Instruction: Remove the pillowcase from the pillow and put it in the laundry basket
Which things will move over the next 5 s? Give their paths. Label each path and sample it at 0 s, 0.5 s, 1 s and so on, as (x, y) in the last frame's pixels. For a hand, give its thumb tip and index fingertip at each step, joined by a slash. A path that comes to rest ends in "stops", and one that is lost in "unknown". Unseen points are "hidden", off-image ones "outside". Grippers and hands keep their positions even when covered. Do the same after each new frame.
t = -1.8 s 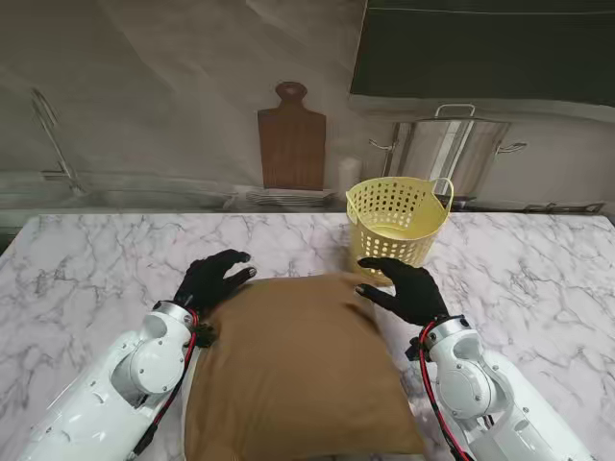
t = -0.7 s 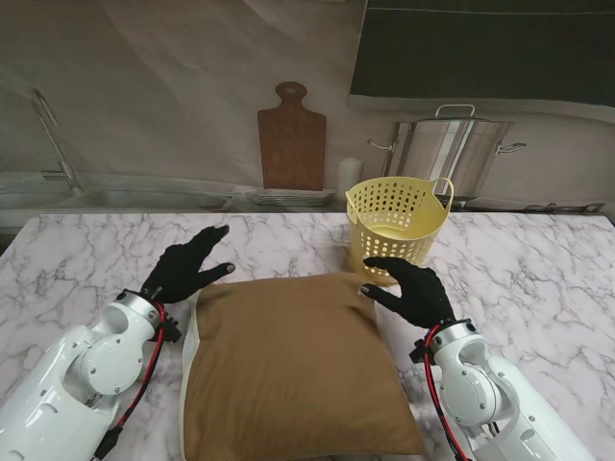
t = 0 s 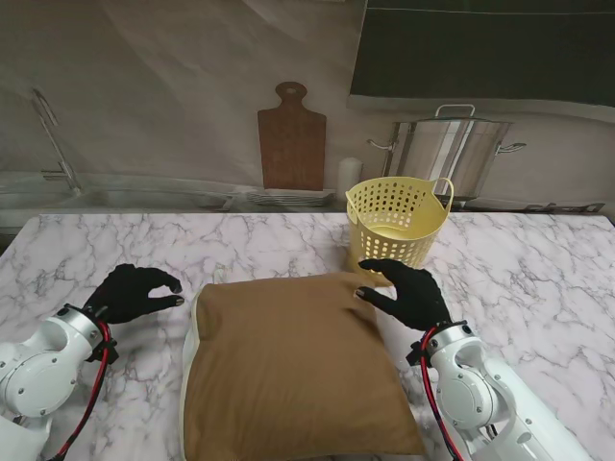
brown pillowcase: (299, 370) (299, 370) (300, 370) (302, 371) (306, 371) (315, 375) (316, 376) (317, 378) (322, 381) (331, 386) (338, 386)
white pillow: (296, 371) (296, 371) (296, 371) (297, 371) (301, 371) (309, 375) (311, 376) (312, 378) (316, 380) (322, 382) (330, 384)
left robot hand: (183, 302)/(180, 289) (193, 323)/(193, 311) (196, 325)/(205, 298) (205, 322)/(218, 287) (227, 312)/(236, 276) (251, 319)/(263, 284) (252, 328)/(266, 294) (252, 338)/(269, 304) (252, 344)/(273, 310) (250, 349)/(279, 315) (253, 354)/(283, 321)
right robot hand: (357, 292)/(360, 264) (355, 294)/(357, 266) (353, 294)/(356, 267) (352, 295)/(354, 268) (350, 296)/(352, 269) (347, 299)/(348, 271) (340, 307)/(338, 270) (334, 316)/(329, 268) (347, 323)/(342, 287) (371, 328)/(369, 317) (396, 333)/(393, 325)

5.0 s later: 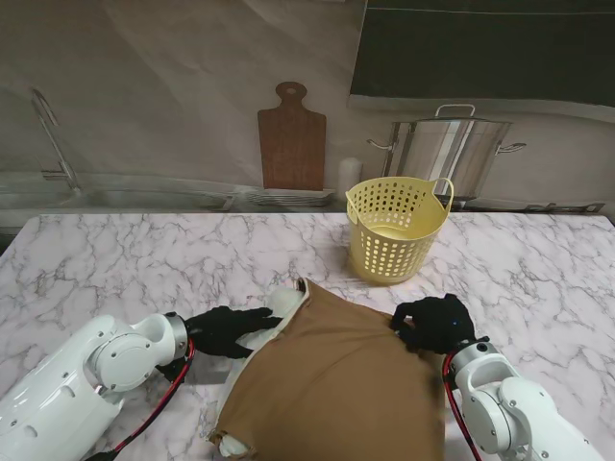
brown pillowcase: (338, 386) (336, 384) (333, 384) (332, 384) (326, 378) (326, 375) (332, 375) (339, 375) (339, 376) (330, 376) (329, 377)
white pillow: (330, 384) (329, 383) (327, 383) (325, 383) (320, 377) (318, 372) (320, 370) (325, 369) (324, 370) (320, 372) (320, 373)
left robot hand: (253, 354)/(283, 321) (251, 353)/(278, 319) (254, 351)/(277, 312) (255, 349)/(277, 308) (253, 339)/(276, 296) (261, 341)/(285, 301) (273, 352)/(303, 319) (268, 355)/(305, 328) (263, 359)/(296, 331) (266, 355)/(299, 328) (269, 350)/(303, 325)
right robot hand: (396, 333)/(393, 325) (387, 328)/(383, 321) (369, 332)/(370, 292) (348, 358)/(346, 305) (330, 357)/(327, 315) (332, 345)/(331, 315) (351, 350)/(350, 326) (383, 351)/(378, 333) (401, 340)/(386, 331) (373, 334)/(362, 314) (339, 376)/(327, 343)

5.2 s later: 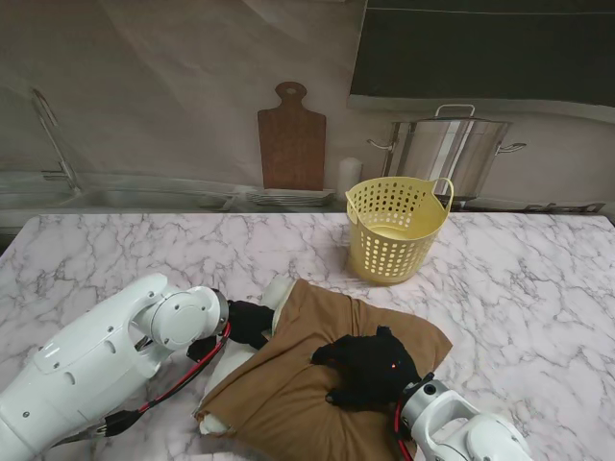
brown pillowcase: (330, 377) (344, 378) (344, 376) (344, 374) (345, 373) (346, 372) (336, 370) (338, 369) (351, 371) (361, 374) (363, 374)
white pillow: (321, 374) (329, 370) (327, 369) (327, 366) (328, 365) (330, 364) (325, 366) (327, 364) (333, 362) stops
left robot hand: (270, 349)/(304, 324) (281, 356)/(302, 328) (262, 347)/(280, 311) (270, 351)/(292, 326) (270, 353)/(295, 335) (270, 353)/(300, 338) (268, 348)/(303, 329) (274, 343)/(308, 326) (275, 360)/(302, 341) (271, 364)/(298, 345) (258, 364)/(284, 342)
right robot hand: (328, 398)/(313, 360) (369, 382)/(362, 364) (357, 374)/(350, 356) (357, 368)/(350, 351) (360, 365)/(355, 348) (367, 369)/(363, 345) (330, 375)/(320, 322) (327, 397)/(316, 374) (358, 392)/(347, 384) (376, 391)/(367, 380) (377, 400)/(376, 382)

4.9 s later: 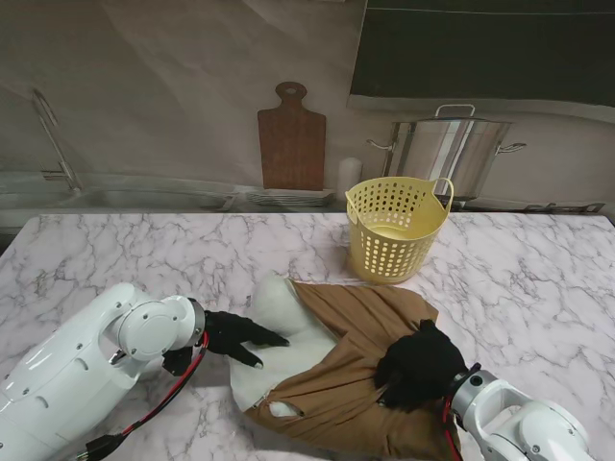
brown pillowcase: (363, 375) (362, 374) (359, 370) (357, 365) (352, 362) (349, 359) (357, 361) (355, 359) stops
white pillow: (337, 363) (336, 363) (336, 360) (336, 357) (335, 354) (336, 352) stops
left robot hand: (261, 366)/(288, 344) (247, 358)/(269, 332) (261, 363)/(285, 335) (275, 367)/(300, 337) (282, 357)/(310, 332) (286, 343)/(317, 325) (293, 343)/(320, 329) (294, 342)/(319, 329) (292, 340)/(318, 327) (295, 344)/(317, 325) (296, 350)/(316, 324)
right robot hand: (381, 401)/(377, 383) (362, 393)/(371, 376) (356, 385)/(367, 368) (350, 377)/(363, 361) (337, 381)/(332, 347) (328, 389)/(304, 339) (350, 388)/(341, 367) (343, 382)/(338, 368) (320, 380)/(306, 342) (303, 384)/(291, 338) (293, 389)/(294, 366)

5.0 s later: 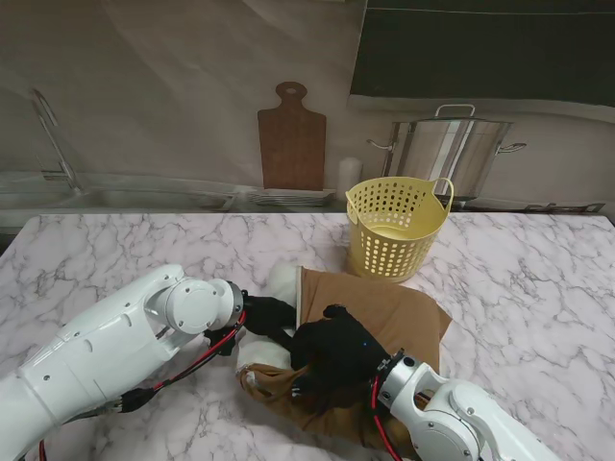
brown pillowcase: (352, 357) (354, 363) (364, 364) (371, 366) (374, 367) (376, 368) (374, 366) (371, 364) (369, 364) (362, 366) (358, 367)
white pillow: (339, 351) (338, 352) (338, 352) (336, 353) (334, 353) (332, 353) (330, 353) (328, 353) (326, 354) (322, 359) (320, 362)
left robot hand: (296, 350)/(316, 324) (292, 349)/(316, 326) (297, 352)/(316, 327) (291, 356)/(314, 333) (281, 359)/(306, 335) (272, 363)/(298, 336) (258, 356)/(279, 326) (273, 313)/(288, 283) (295, 356)/(316, 320) (283, 369)/(309, 325) (275, 377)/(305, 331)
right robot hand: (293, 389)/(294, 366) (291, 401)/(275, 378) (306, 405)/(310, 409) (332, 408)/(326, 396) (343, 402)/(344, 389) (351, 396)/(362, 385) (343, 390)/(355, 380) (333, 386)/(343, 376) (332, 381)/(334, 372) (343, 329)/(334, 300) (350, 301)/(330, 273)

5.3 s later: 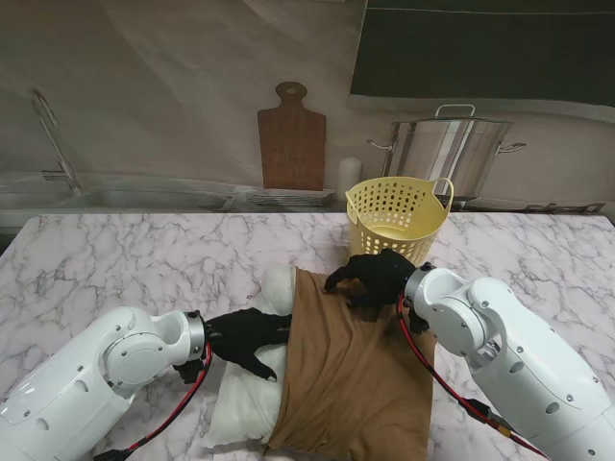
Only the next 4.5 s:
brown pillowcase: (357, 368) (357, 376) (362, 387) (356, 387) (338, 379) (340, 381) (347, 388) (350, 390) (342, 387) (337, 386)
white pillow: (319, 363) (316, 367) (316, 370) (311, 370) (299, 364) (300, 365) (301, 366) (301, 368) (297, 367) (296, 367)
left robot hand: (275, 379)/(304, 333) (274, 380)/(303, 341) (276, 377)/(310, 345) (267, 376)/(302, 341) (263, 325)/(289, 298) (288, 344)/(307, 316) (280, 353)/(306, 326) (275, 352)/(301, 325) (272, 330)/(294, 300) (287, 337)/(304, 306)
right robot hand: (350, 303)/(326, 288) (374, 318)/(366, 310) (408, 337)/(401, 328) (397, 335)/(389, 327) (373, 323)/(366, 311) (373, 328)/(367, 317) (391, 343)/(385, 334) (402, 349)/(391, 340) (384, 336)/(375, 325) (377, 329)/(370, 318)

